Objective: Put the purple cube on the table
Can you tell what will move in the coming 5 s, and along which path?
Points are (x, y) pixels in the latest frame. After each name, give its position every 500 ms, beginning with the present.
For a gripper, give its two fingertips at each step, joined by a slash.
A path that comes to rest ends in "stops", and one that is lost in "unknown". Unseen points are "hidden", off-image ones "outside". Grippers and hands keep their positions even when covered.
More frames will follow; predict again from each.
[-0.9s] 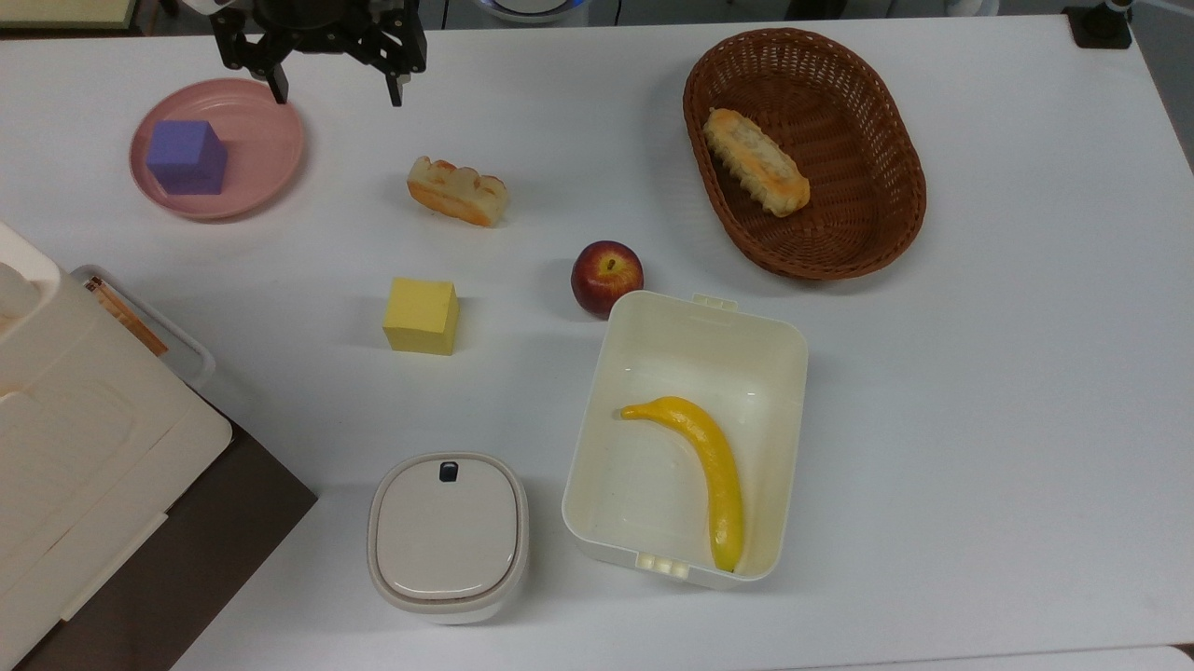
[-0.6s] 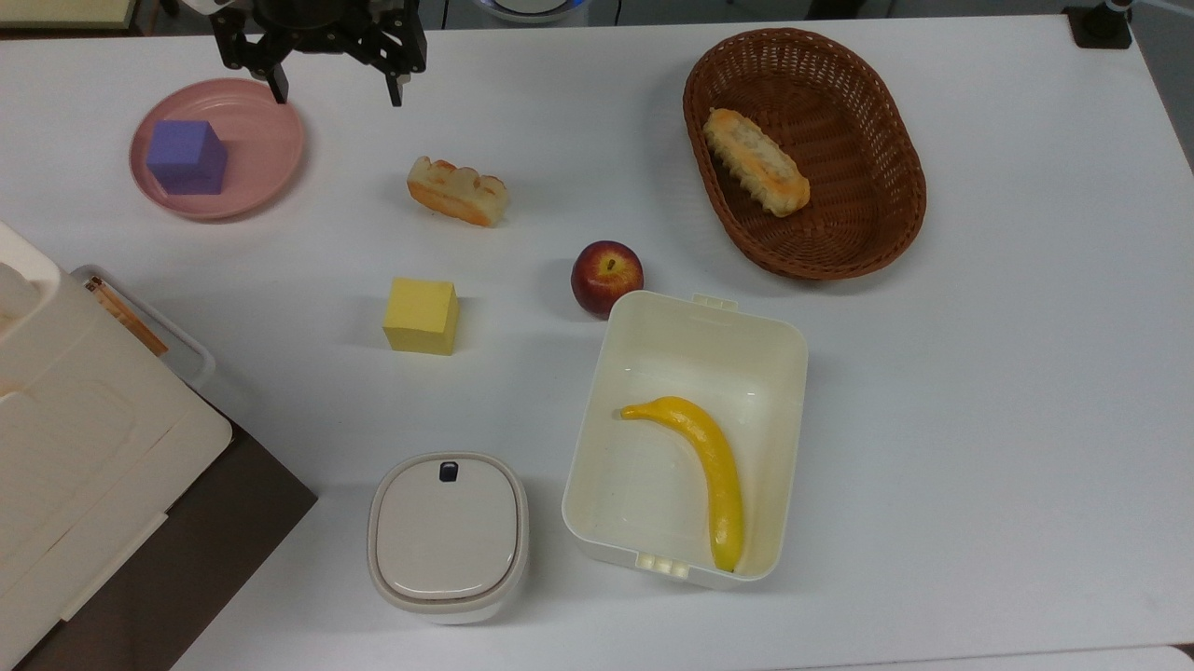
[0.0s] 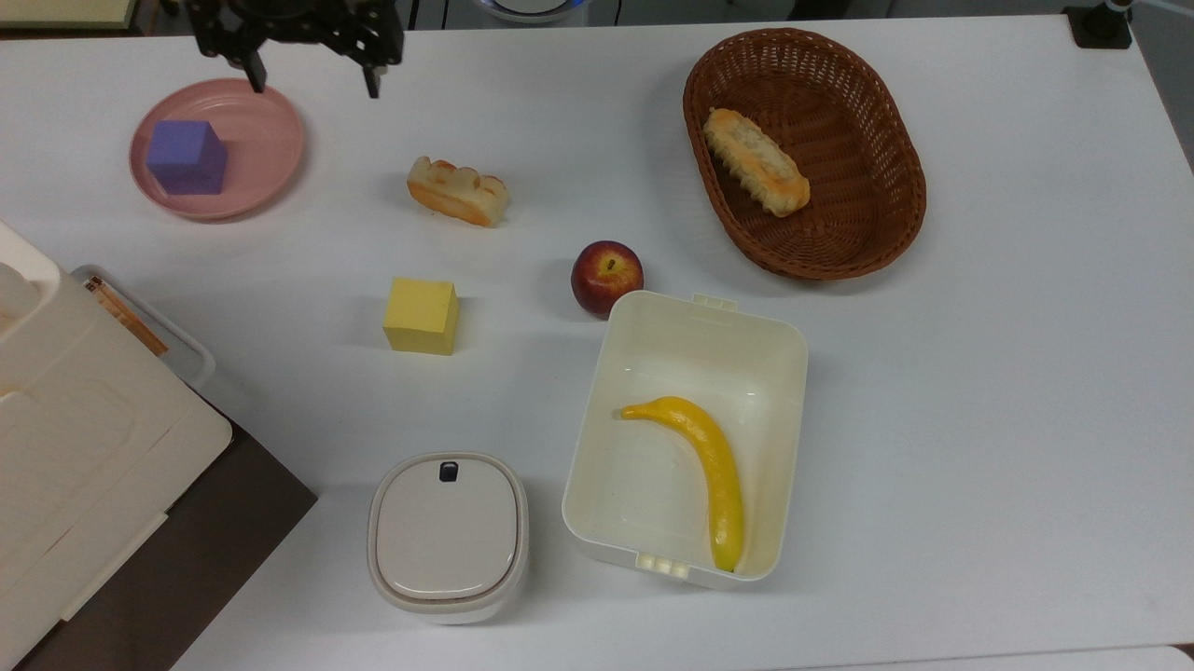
purple cube: (187, 157) (187, 157) (187, 157) (187, 157) (187, 157) (174, 155) (168, 155) (163, 155) (162, 155) (174, 155) (181, 155)
gripper: (266, 86)/(371, 90) (174, 57)/(277, 58) (110, 74)/(202, 64) (128, 120)/(209, 108) (128, 146)/(208, 138) (134, 140)/(185, 136) (141, 138)/(175, 136) (120, 141)/(200, 135) (120, 141)/(200, 135) (112, 136)/(194, 131) (125, 139)/(205, 132)

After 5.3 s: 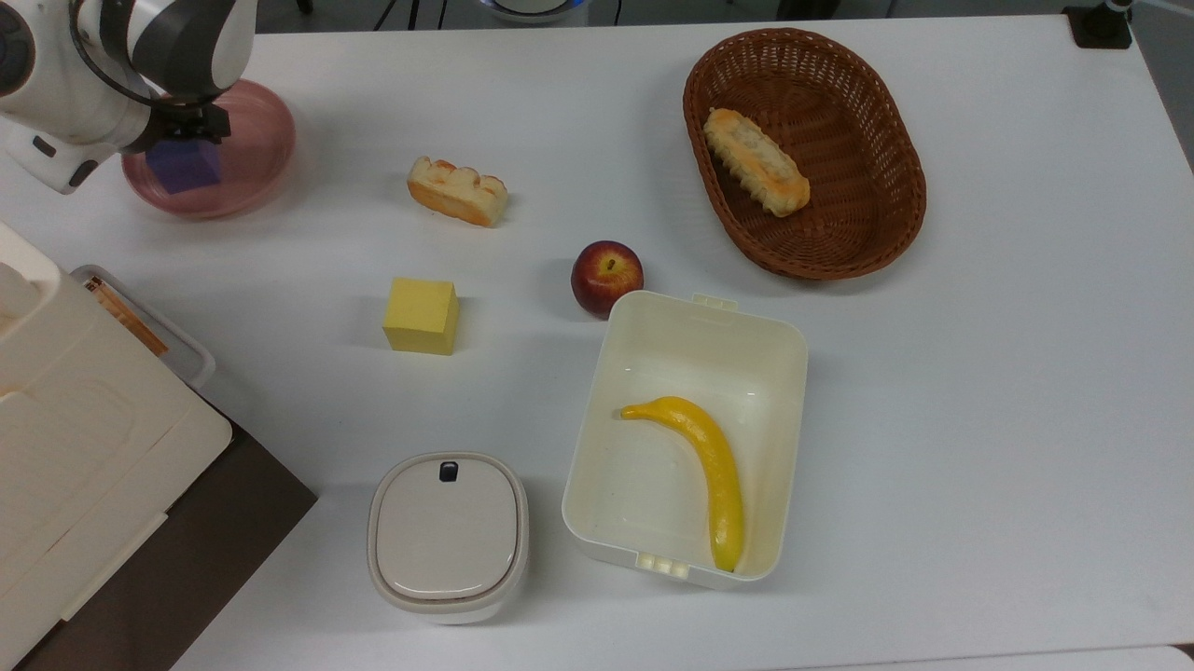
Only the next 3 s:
purple cube: (181, 155) (195, 152) (252, 166) (352, 193) (452, 248) (491, 285) (491, 285)
gripper: (134, 142)/(213, 135) (166, 150)/(211, 144) (200, 142)/(248, 137) (324, 183)/(373, 180) (387, 193)/(465, 193) (369, 152)/(467, 152) (362, 123)/(465, 125)

